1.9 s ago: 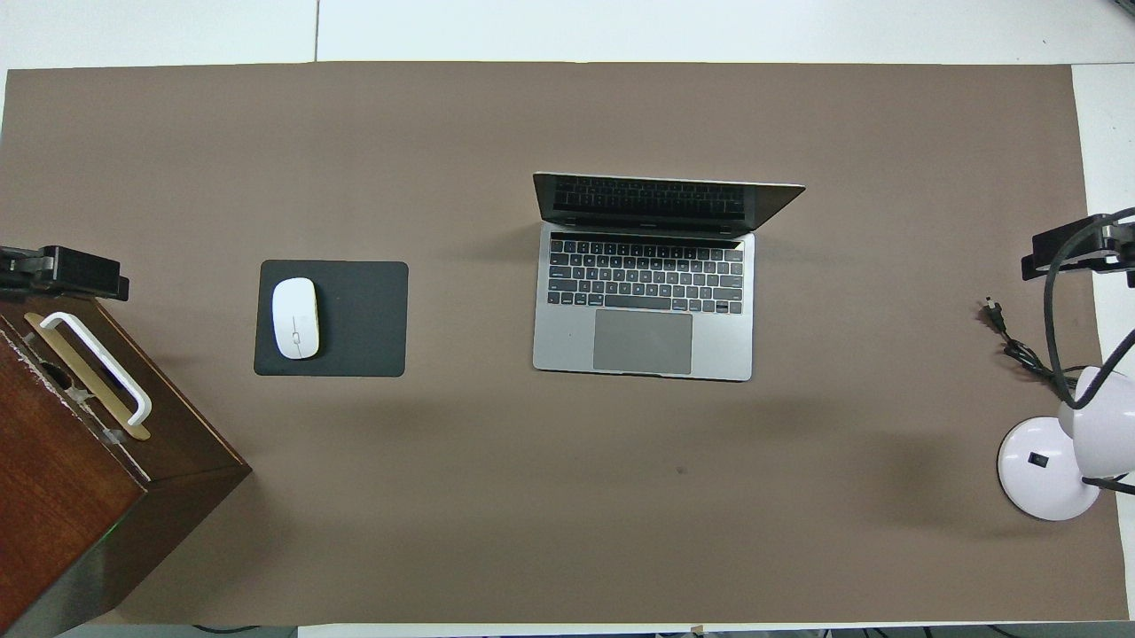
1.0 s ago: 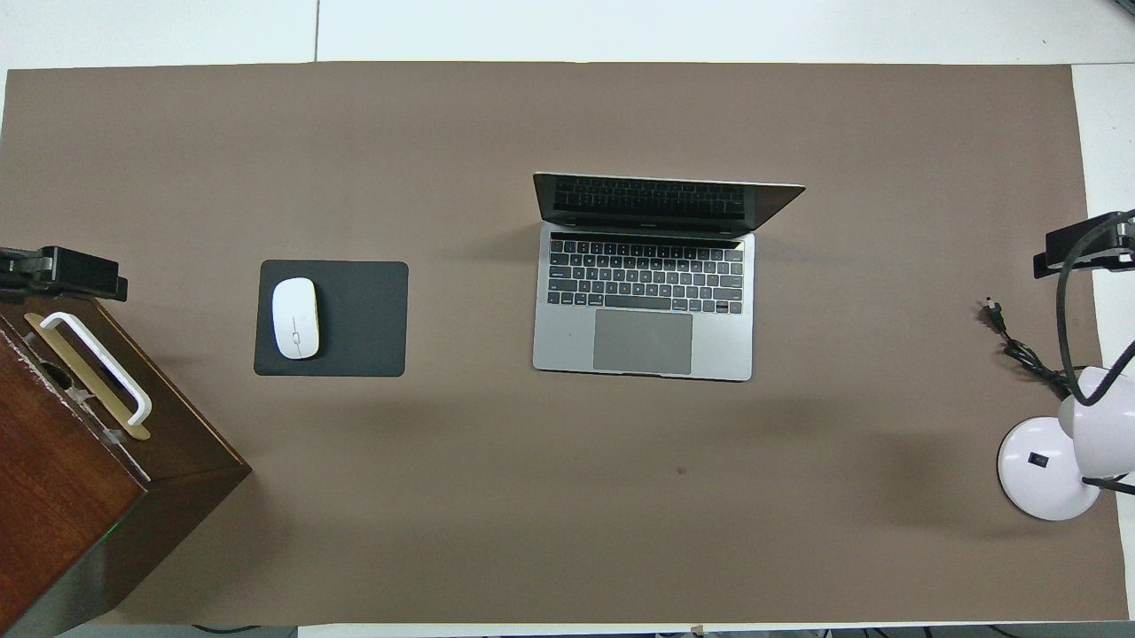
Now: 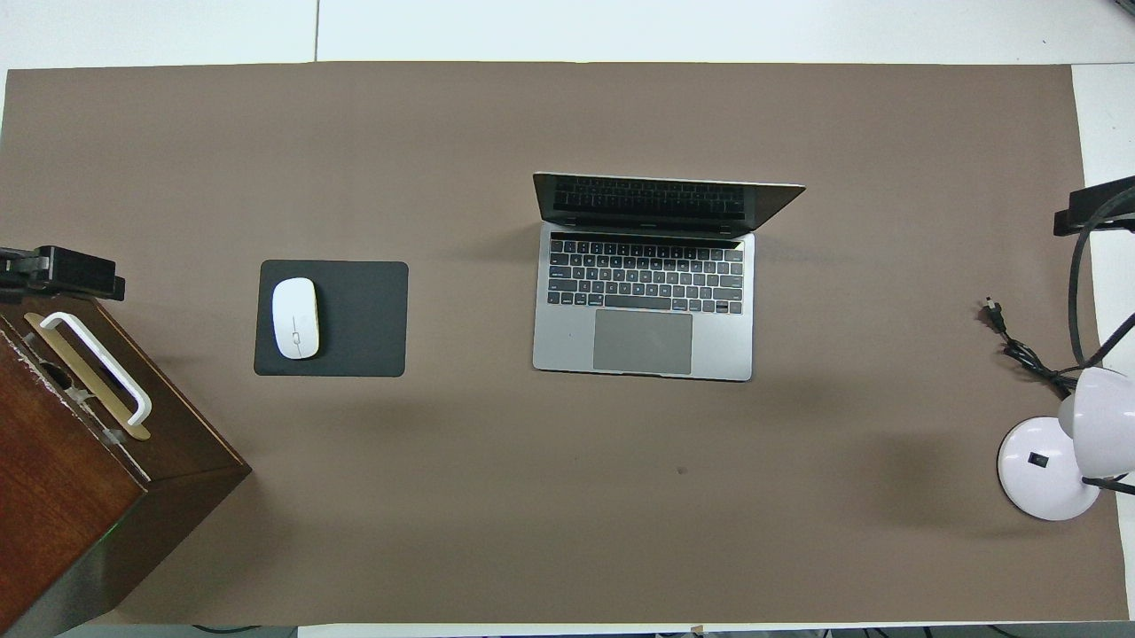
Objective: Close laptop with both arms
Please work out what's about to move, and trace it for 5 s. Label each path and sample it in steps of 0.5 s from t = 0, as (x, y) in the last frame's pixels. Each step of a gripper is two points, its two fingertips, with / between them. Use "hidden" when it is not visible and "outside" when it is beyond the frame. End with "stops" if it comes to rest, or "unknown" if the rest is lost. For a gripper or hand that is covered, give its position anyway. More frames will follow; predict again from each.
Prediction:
robot's left gripper: (111, 287)/(14, 292) (111, 278)/(14, 282) (114, 273)/(17, 277) (97, 272)/(42, 274) (100, 262)/(99, 262) (267, 243)/(266, 243) (373, 280)/(373, 280) (458, 313)/(457, 313) (512, 328)/(512, 327) (533, 334)/(532, 334) (539, 339)/(539, 338)
robot's right gripper: outside/(1063, 222) outside/(1046, 183) (1072, 165)/(985, 152) (964, 155)/(929, 147) (901, 104)/(900, 104) (824, 65)/(823, 65) (783, 57)/(782, 57) (724, 58)/(723, 58) (675, 85)/(674, 85) (667, 107)/(666, 107) (660, 135)/(659, 135)

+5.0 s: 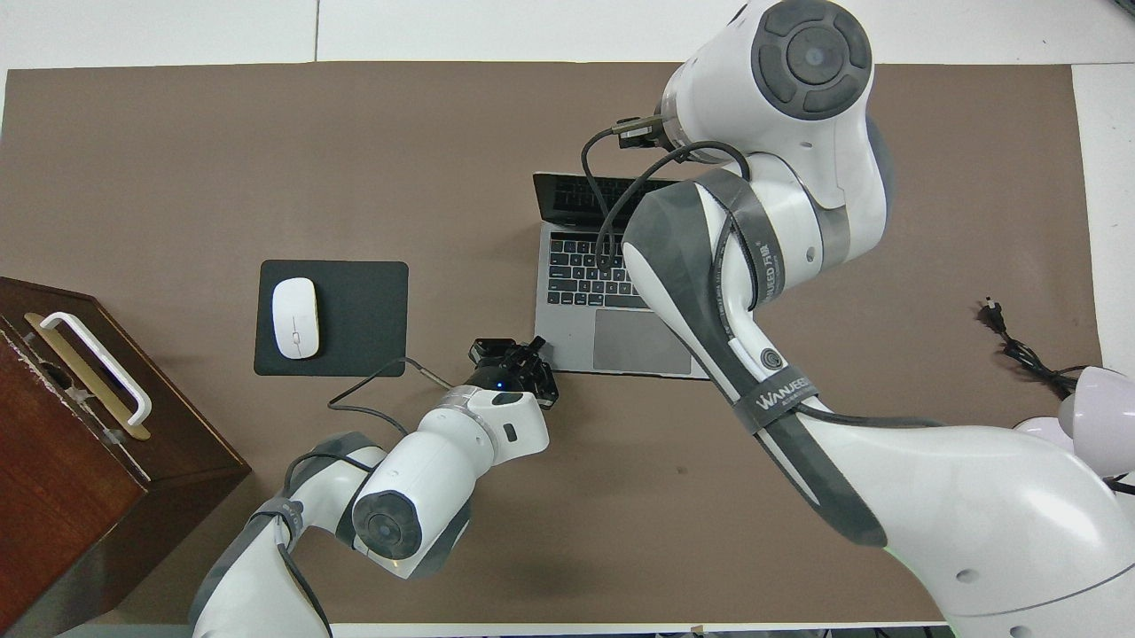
silver laptop: (651, 275) (651, 275) (648, 289) (647, 298) stops
robot's right gripper: (660, 136)/(659, 136) (660, 170)/(659, 170) (669, 200)/(669, 200) (678, 237)/(678, 237) (669, 255)/(668, 255) (664, 262)/(664, 262) (661, 264)/(660, 264) (647, 271)/(646, 271) (638, 272)/(637, 272) (637, 272)/(637, 272) (668, 249)/(664, 249)

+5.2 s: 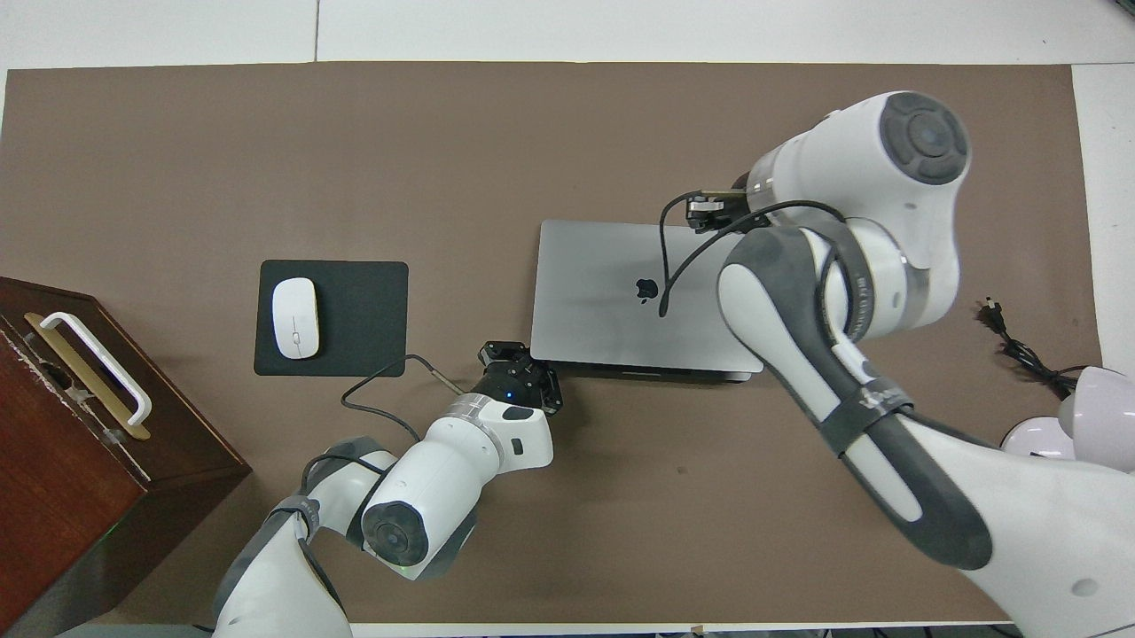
robot's left gripper: (547, 342)/(546, 342) (546, 342)/(546, 342) (503, 341)/(503, 340) (445, 361)/(444, 360) (364, 345)/(363, 344) (314, 333)/(265, 316) (244, 311)/(165, 294) (183, 285)/(92, 274) (142, 253)/(46, 247) (147, 249)/(54, 245) (147, 227)/(52, 221)
robot's right gripper: (723, 224)/(703, 222) (898, 195)/(827, 197) (1012, 216)/(928, 217) (1107, 245)/(1009, 237) outside/(1034, 249) outside/(1034, 252) outside/(1034, 253) outside/(1042, 255) stops

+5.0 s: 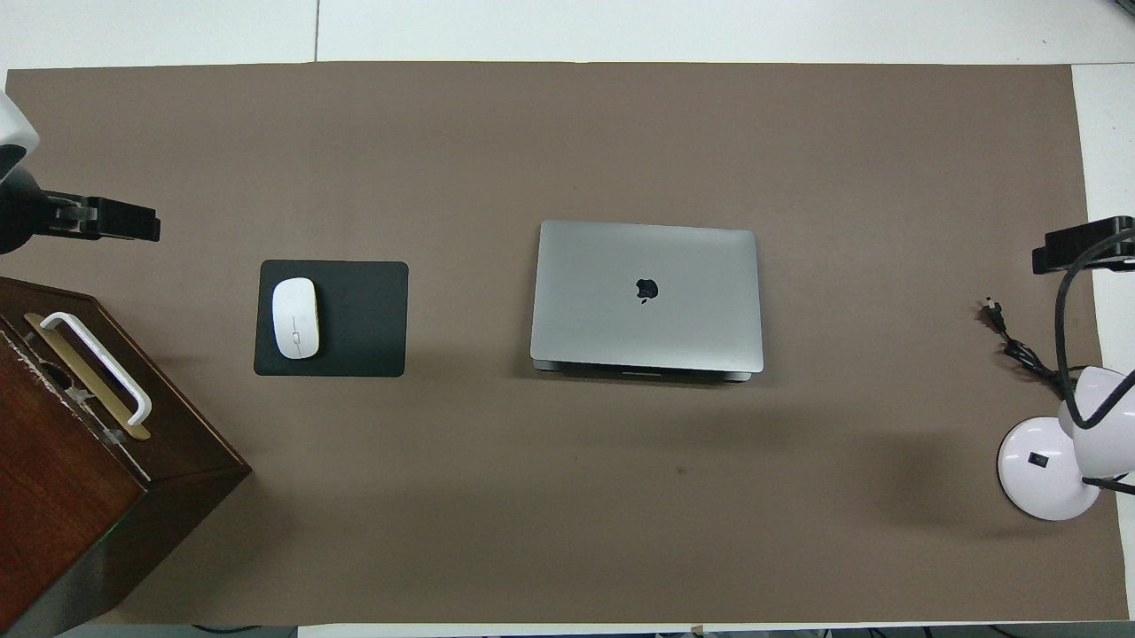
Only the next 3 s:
robot's left gripper: (147, 226)/(52, 220) (144, 223)/(49, 219) (151, 213)/(57, 215) (154, 239)/(60, 242) (150, 245)/(56, 248) stops

